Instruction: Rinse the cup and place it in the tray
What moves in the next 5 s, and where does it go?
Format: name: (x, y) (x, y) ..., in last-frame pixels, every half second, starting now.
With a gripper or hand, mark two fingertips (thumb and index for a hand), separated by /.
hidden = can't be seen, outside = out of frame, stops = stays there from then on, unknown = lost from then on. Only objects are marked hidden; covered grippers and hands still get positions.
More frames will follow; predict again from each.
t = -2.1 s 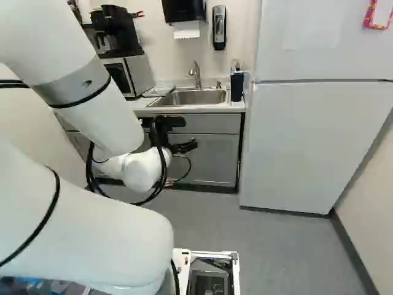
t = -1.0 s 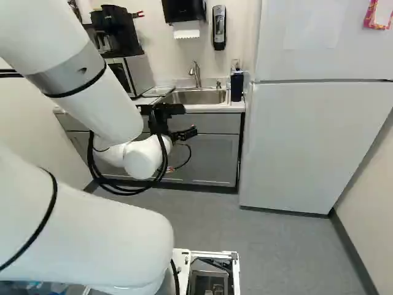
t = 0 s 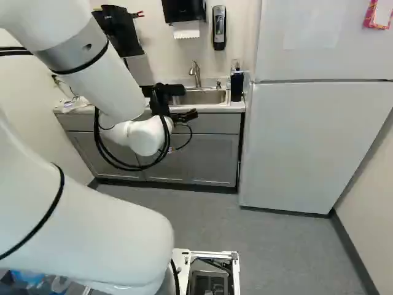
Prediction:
black robot gripper: (165, 112)/(196, 112) (165, 105)/(196, 105) (165, 98)/(196, 97) (165, 91)/(196, 91) (165, 85)/(197, 84) (165, 80)/(197, 79) (165, 75)/(197, 74) (165, 70)/(197, 70) (164, 66)/(196, 65) (164, 61)/(196, 60) (164, 56)/(195, 56)

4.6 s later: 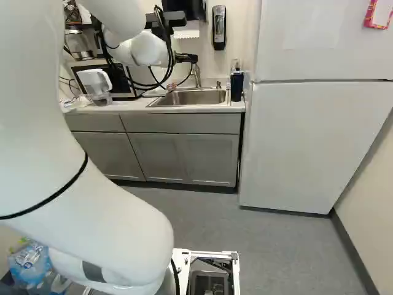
dark blue tumbler cup: (237, 87) (237, 87) (237, 87) (237, 88) (238, 88) (238, 89) (241, 92) (246, 94) (252, 97) (250, 98) (243, 98)
metal faucet handle: (196, 66) (196, 66) (196, 66) (197, 66) (196, 66) (196, 66) (195, 66) (196, 67) (199, 67) (192, 68) (183, 69)
black robot gripper: (164, 60)/(196, 59) (163, 55)/(195, 55) (163, 51)/(195, 50) stops

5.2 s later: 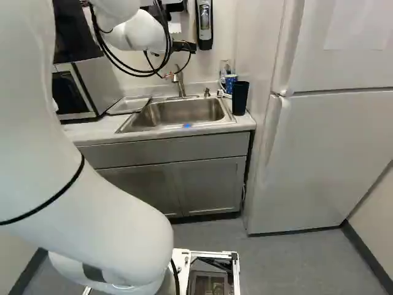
black robot gripper: (163, 50)/(195, 49) (161, 52)/(194, 50) (159, 54)/(193, 51) (159, 55)/(193, 52) (159, 55)/(193, 52) (162, 57)/(195, 55) (165, 60)/(195, 58) (166, 63)/(195, 62) (167, 67)/(195, 67) stops
human hand on the left: outside outside outside outside outside outside (392, 159)/(357, 191) (392, 157)/(355, 187) (392, 156)/(353, 184) stops
human hand on the right: outside outside outside outside outside outside (392, 264)/(374, 246) (392, 259)/(369, 241) (392, 255)/(364, 236) (392, 252)/(362, 234) (392, 251)/(362, 231)

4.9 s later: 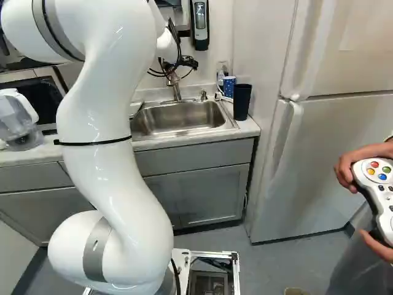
black robot gripper: (168, 69)/(196, 69) (168, 68)/(196, 67) (168, 66)/(196, 65) (169, 64)/(196, 63) (168, 63)/(195, 62) (165, 63)/(193, 62) (162, 66)/(191, 66) (159, 72)/(190, 72) (157, 78)/(189, 77) (156, 85)/(192, 85) (162, 86)/(198, 86)
human hand on the left: (392, 154)/(350, 182) (392, 155)/(352, 183) (392, 155)/(351, 184) (392, 156)/(347, 183) (392, 157)/(346, 184) (392, 160)/(348, 189) (392, 168)/(352, 198) (392, 179)/(357, 212) (392, 190)/(362, 225) (392, 189)/(359, 222) (392, 185)/(356, 215)
human hand on the right: (392, 251)/(361, 231) (392, 253)/(365, 233) (392, 254)/(365, 234) (392, 253)/(362, 232) (392, 254)/(361, 233) (392, 261)/(364, 239) (392, 270)/(367, 253) (392, 282)/(371, 272) (392, 294)/(374, 292) (392, 294)/(370, 288) (391, 294)/(365, 278)

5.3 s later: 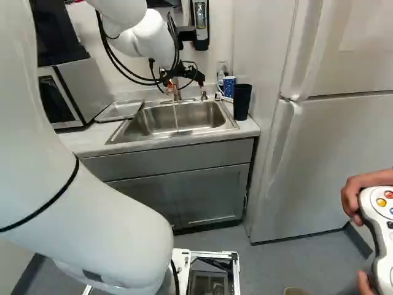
black robot gripper: (166, 86)/(202, 86) (176, 87)/(212, 87) (192, 90)/(223, 92) (200, 93)/(229, 97) (208, 95)/(234, 102) (216, 97)/(240, 107) (223, 96)/(246, 110) (227, 95)/(250, 109) (228, 94)/(252, 107) (228, 97)/(254, 102) (227, 98)/(255, 98)
human hand on the left: (392, 183)/(355, 210) (392, 176)/(346, 202) (387, 195)/(343, 197) (383, 194)/(339, 196) (378, 193)/(335, 196) (375, 193)/(332, 195) (377, 195)/(332, 194) (381, 196)/(335, 196) (386, 196)/(338, 199) (390, 208)/(343, 207) (392, 214)/(345, 211)
human hand on the right: (391, 294)/(362, 272) (392, 287)/(353, 258) (392, 280)/(348, 253) (390, 263)/(343, 250) (388, 246)/(338, 246) (386, 232)/(334, 244) (384, 233)/(333, 242) (379, 245)/(335, 242) (372, 265)/(338, 244) (379, 270)/(343, 251) (391, 272)/(346, 258)

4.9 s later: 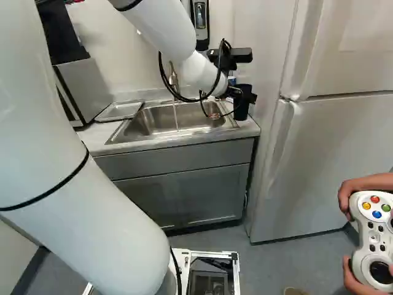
dark blue tumbler cup: (242, 102) (242, 102) (242, 102) (242, 102) (242, 102) (242, 100) (242, 98) (240, 93) (233, 86) (222, 84) (214, 90)
black robot gripper: (227, 98)/(255, 98) (228, 98)/(255, 98) (229, 97)/(255, 97) (230, 97)/(255, 97) (230, 97)/(255, 97) (232, 94)/(254, 94) (233, 92)/(252, 92) (231, 88)/(249, 87) (224, 81)/(242, 80) (214, 79)/(231, 78) (206, 85)/(222, 84)
human hand on the left: (392, 214)/(345, 211) (392, 214)/(345, 214) (388, 214)/(344, 215) (384, 214)/(344, 216) (382, 212)/(345, 216) (386, 203)/(348, 213) (390, 193)/(352, 210) (392, 187)/(353, 210) (392, 187)/(351, 213) (392, 187)/(348, 217) (392, 194)/(348, 223)
human hand on the right: (391, 267)/(346, 258) (392, 289)/(347, 261) (392, 290)/(347, 262) (392, 292)/(347, 263) (392, 293)/(347, 263) (392, 294)/(349, 263) (392, 294)/(351, 262) (377, 287)/(348, 264) (360, 275)/(346, 268) (372, 272)/(359, 269) (373, 292)/(362, 276)

